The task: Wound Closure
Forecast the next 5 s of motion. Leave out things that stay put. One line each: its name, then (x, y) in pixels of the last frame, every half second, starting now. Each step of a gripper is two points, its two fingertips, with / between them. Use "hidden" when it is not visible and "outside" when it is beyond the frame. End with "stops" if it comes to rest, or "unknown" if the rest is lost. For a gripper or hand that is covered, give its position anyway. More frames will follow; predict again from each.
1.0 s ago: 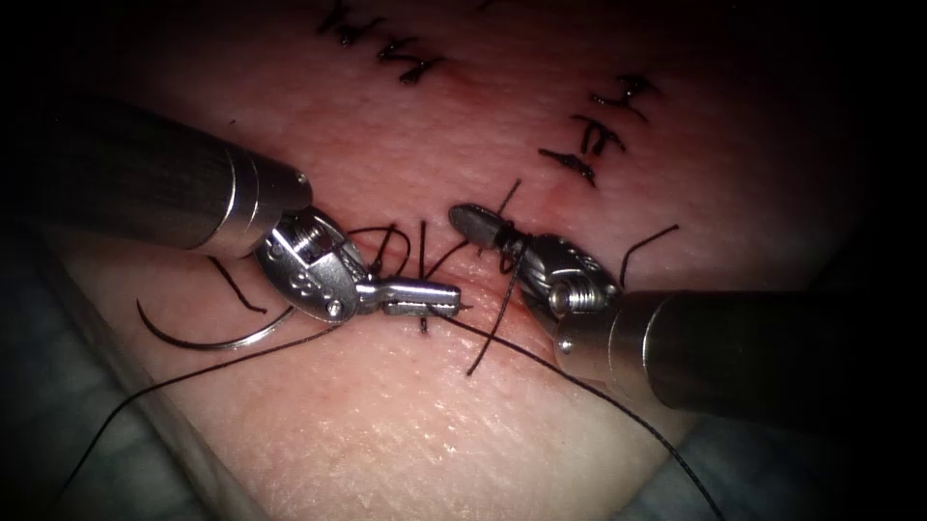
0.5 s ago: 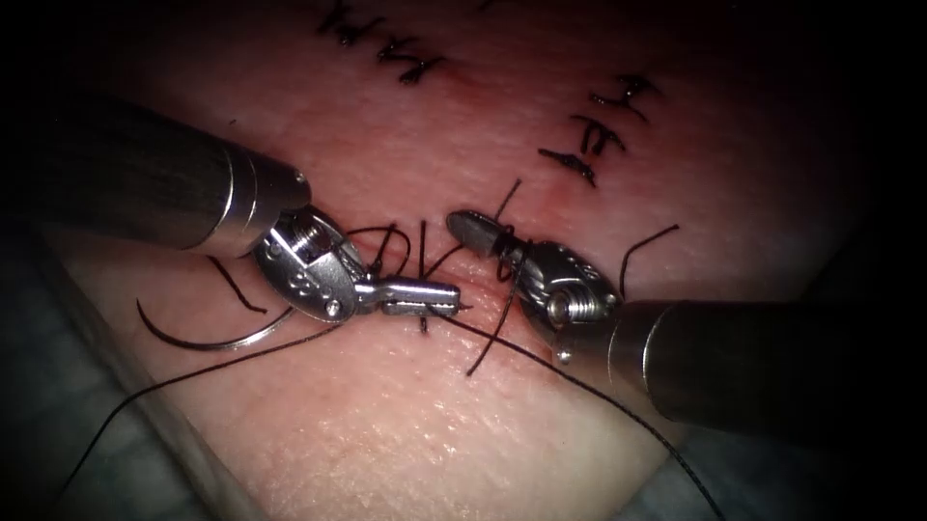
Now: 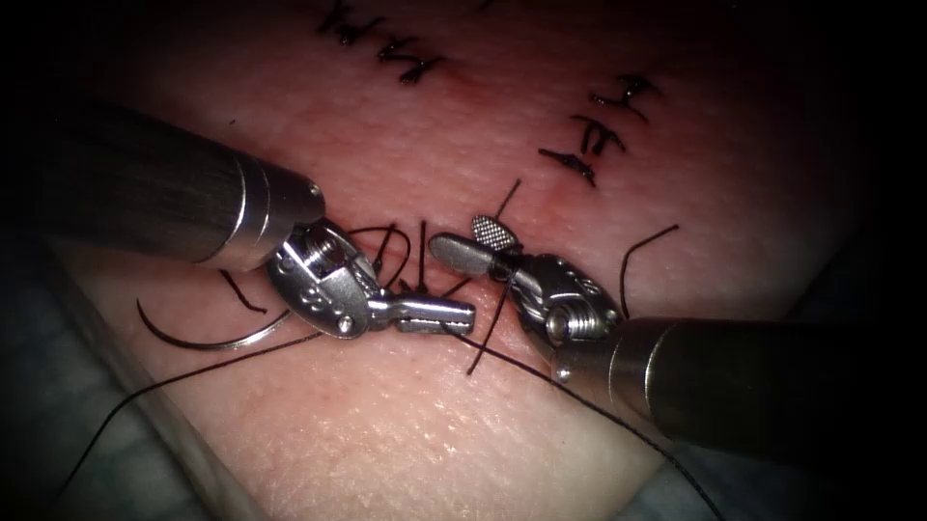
black suture thread: (504, 339) (514, 340) (528, 326) (540, 314) (542, 312) (544, 315) (539, 316) (521, 321) (533, 297) (550, 268) (553, 239)
left gripper: (474, 313)/(471, 329) (497, 310)/(493, 326) (524, 296)/(521, 311) (546, 288)/(543, 303) (548, 287)/(545, 301) (551, 294)/(547, 309) (546, 294)/(542, 310) (492, 279)/(490, 294) (490, 216)/(487, 232) (508, 120)/(505, 136) (511, 39)/(508, 54)
right gripper: (430, 243)/(475, 220) (454, 254)/(498, 231) (471, 240)/(514, 221) (468, 217)/(512, 203) (460, 202)/(499, 190) (481, 190)/(491, 186) (478, 187)/(482, 184) (455, 227)/(461, 224) (446, 302)/(452, 300) (446, 327)/(452, 324) (445, 382)/(450, 379)

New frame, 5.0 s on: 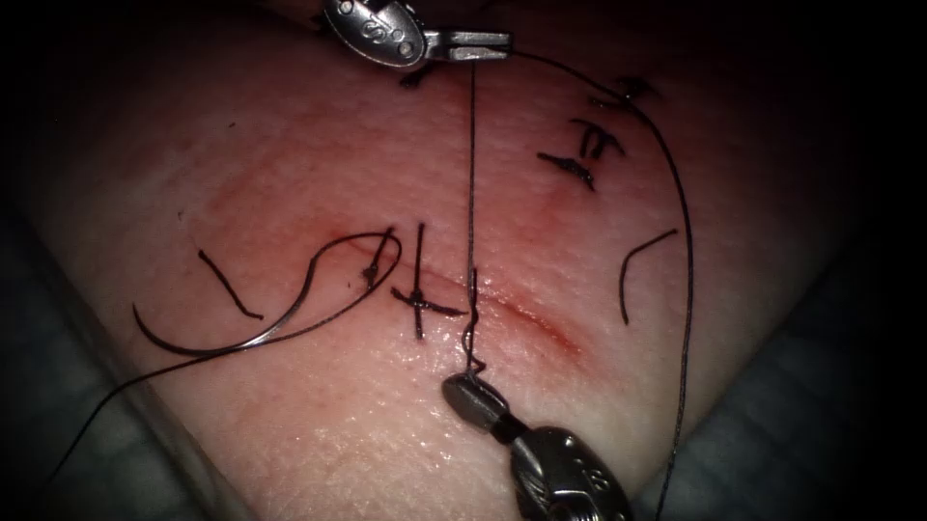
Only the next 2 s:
black suture thread: (553, 239) (553, 224) (550, 220) (542, 225) (534, 230)
left gripper: (511, 39)/(508, 54) (511, 7)/(508, 22) (514, 0)/(511, 7) (510, 11)/(508, 21) (506, 23)/(504, 34)
right gripper: (445, 382)/(450, 379) (439, 386)/(445, 382) (433, 394)/(439, 391) (429, 402)/(435, 398) (425, 411)/(430, 405)

